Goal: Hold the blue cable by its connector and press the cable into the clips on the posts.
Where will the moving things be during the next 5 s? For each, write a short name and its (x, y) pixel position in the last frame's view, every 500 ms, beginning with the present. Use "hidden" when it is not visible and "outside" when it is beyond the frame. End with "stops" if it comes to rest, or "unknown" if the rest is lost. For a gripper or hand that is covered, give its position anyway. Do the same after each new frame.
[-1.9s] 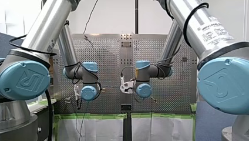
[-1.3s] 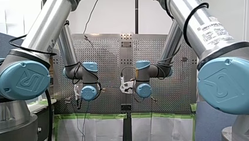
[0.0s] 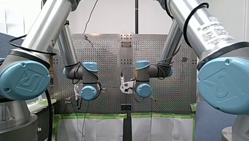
robot's left gripper: (98, 86) (98, 86) (98, 86) (98, 86) (98, 86) (98, 86) (98, 86) (98, 86) (95, 92) (94, 93) (96, 84)
robot's right gripper: (133, 84) (133, 84) (133, 84) (133, 84) (133, 84) (133, 84) (133, 84) (133, 84) (130, 89) (130, 99) (127, 87)

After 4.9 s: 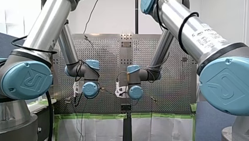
blue cable: (86, 101) (86, 91) (85, 81) (82, 74) (79, 67) (75, 64) (70, 60) (68, 59) stops
robot's left gripper: (96, 86) (95, 74) (94, 63) (91, 48) (84, 36) (79, 35) (76, 38) (75, 40) (77, 40) (78, 40) (77, 38)
robot's right gripper: (128, 91) (123, 74) (121, 59) (121, 41) (121, 38) (119, 39) (117, 34) (115, 35) (116, 35) (118, 37) (120, 41)

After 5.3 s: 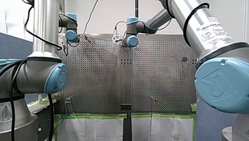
blue cable: (67, 59) (68, 59) (70, 60) (73, 61) (78, 63) stops
robot's left gripper: (77, 39) (77, 41) (75, 42) (78, 39) (84, 32) (85, 35) (82, 36) stops

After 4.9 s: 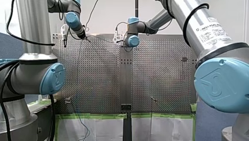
robot's left gripper: (83, 36) (83, 36) (83, 36) (83, 36) (89, 38) (91, 37) (92, 37) (92, 37) (92, 37) (93, 37) (95, 40)
robot's right gripper: (121, 42) (121, 42) (121, 42) (121, 42) (121, 42) (122, 42) (122, 42) (122, 43) (123, 43) (124, 45) (127, 47)

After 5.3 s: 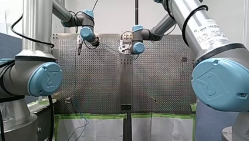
blue cable: (75, 61) (74, 58) (76, 55) (79, 52) (82, 53) (86, 57) (89, 62) (93, 66) (96, 69) (98, 70) (99, 70)
robot's left gripper: (97, 43) (103, 51) (109, 61) (110, 70) (115, 77) (119, 85) (122, 90) (128, 96) (134, 98) (142, 104) (144, 111)
robot's right gripper: (127, 52) (130, 60) (133, 66) (136, 71) (140, 77) (149, 90) (158, 104) (165, 104) (171, 101) (172, 98) (176, 100)

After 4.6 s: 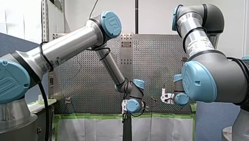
blue cable: (99, 70) (99, 70) (100, 70) (101, 70) (102, 71) (103, 72) (103, 72) (104, 72) stops
robot's left gripper: (143, 106) (144, 112) (146, 107) (149, 100) (149, 95) (147, 99) (147, 100) (146, 98) (145, 105) (145, 102) (143, 98)
robot's right gripper: (173, 99) (177, 99) (180, 97) (183, 94) (182, 95) (181, 100) (180, 100) (180, 99) (180, 97) stops

